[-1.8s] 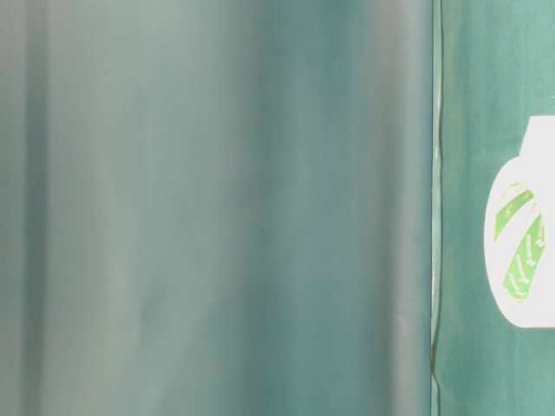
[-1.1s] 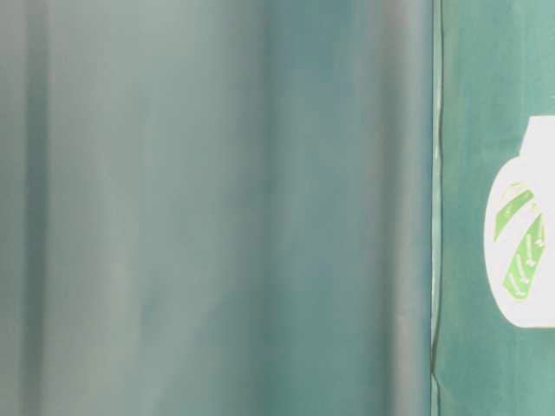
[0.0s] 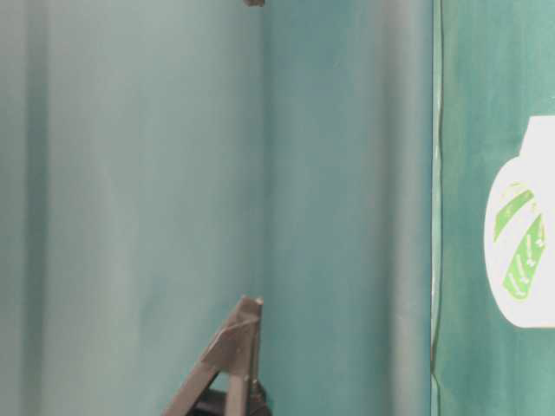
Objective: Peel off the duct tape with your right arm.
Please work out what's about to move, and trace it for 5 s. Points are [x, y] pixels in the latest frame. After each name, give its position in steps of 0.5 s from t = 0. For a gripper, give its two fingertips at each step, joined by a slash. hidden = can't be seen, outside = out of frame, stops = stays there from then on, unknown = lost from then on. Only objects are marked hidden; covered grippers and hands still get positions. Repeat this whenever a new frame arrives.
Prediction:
white duct tape roll: [531, 236] [531, 236] [531, 236] [531, 236] [531, 236] [531, 241] [531, 254] [529, 266] [446, 258] [383, 256] [370, 256]
left gripper: [259, 302]/[248, 297] [363, 345]/[342, 316] [421, 321]/[389, 298] [496, 291]/[453, 274] [553, 271]/[523, 257] [553, 276]/[547, 260] [553, 269]/[547, 259] [553, 264]/[541, 259] [481, 251]/[443, 253] [416, 250]/[376, 249] [402, 250]/[363, 248]
right gripper: [251, 6]/[260, 4] [258, 30]/[266, 28] [276, 47]/[291, 29] [289, 58]/[309, 30] [295, 61]/[317, 32] [301, 63]/[323, 36] [302, 64]/[324, 37] [304, 64]/[326, 37] [304, 64]/[325, 37] [306, 65]/[329, 38] [303, 105]/[325, 86]

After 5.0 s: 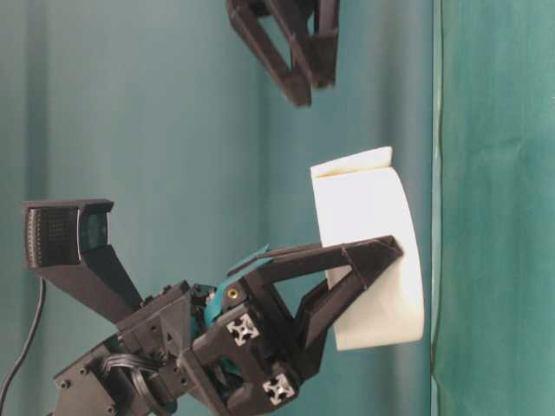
white duct tape roll: [370, 256] [370, 256] [373, 257] [376, 261] [378, 263] [379, 263] [381, 259] stops
left gripper: [402, 250]/[363, 248] [402, 250]/[363, 248] [407, 251]/[366, 249] [410, 256]/[369, 251] [412, 257]/[371, 252] [414, 258]/[373, 253] [417, 260]/[375, 253] [416, 259]/[375, 253] [416, 260]/[375, 254] [417, 262]/[377, 256] [420, 264]/[379, 258]
right gripper: [303, 105]/[325, 86] [303, 158]/[324, 152] [321, 171]/[346, 171] [325, 172]/[352, 174] [331, 167]/[360, 168] [333, 164]/[363, 166] [333, 162]/[364, 167] [338, 159]/[371, 168] [352, 162]/[369, 169] [356, 165]/[368, 170] [355, 166]/[366, 171]

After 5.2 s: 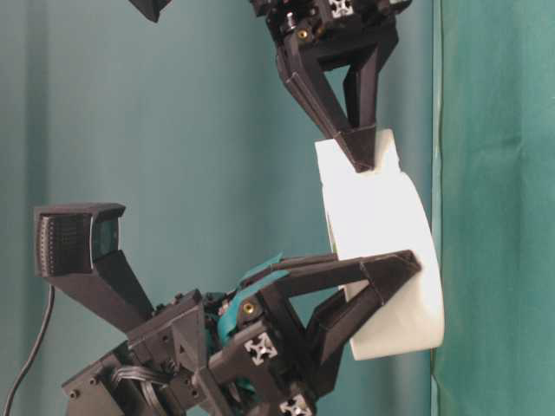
white duct tape roll: [384, 261] [388, 264] [398, 273] [394, 267] [370, 235] [335, 179] [258, 133] [166, 128] [108, 137] [67, 139] [58, 150]
left gripper: [421, 265]/[380, 259] [426, 269]/[385, 262] [446, 286]/[400, 272] [443, 282]/[395, 266] [418, 251]/[368, 238] [386, 202]/[335, 195] [301, 148]/[252, 155] [202, 134]/[156, 150] [140, 139]/[94, 160] [97, 143]/[50, 167] [91, 153]/[45, 175]
right gripper: [355, 166]/[365, 171] [358, 168]/[368, 173] [367, 181]/[376, 186] [369, 189]/[377, 193] [364, 191]/[372, 195] [383, 199]/[389, 202] [395, 205]/[401, 208] [398, 208]/[404, 211] [400, 210]/[407, 214] [411, 211]/[418, 215] [415, 211]/[422, 214]

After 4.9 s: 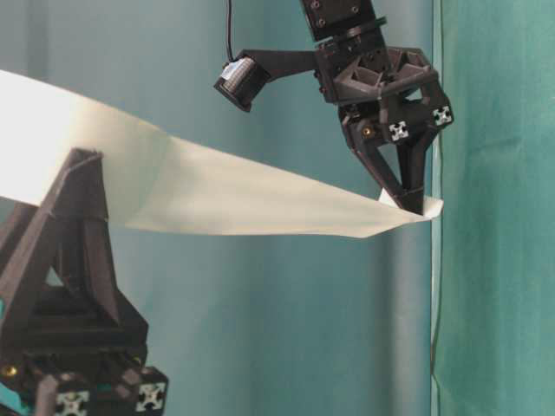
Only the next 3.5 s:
white duct tape roll: [59, 149] [52, 156] [45, 177] [43, 206] [71, 222] [150, 252] [221, 286] [225, 297]
left gripper: [91, 153]/[45, 176] [93, 156]/[45, 172] [83, 176]/[40, 191] [76, 206]/[31, 223] [121, 235]/[69, 256] [212, 296]/[150, 314] [297, 361]/[219, 365] [310, 388]/[227, 392]
right gripper: [414, 211]/[421, 215] [419, 208]/[426, 211] [421, 212]/[428, 215] [416, 217]/[423, 220] [424, 203]/[431, 206] [431, 185]/[437, 187] [432, 186]/[438, 188] [430, 199]/[436, 202]

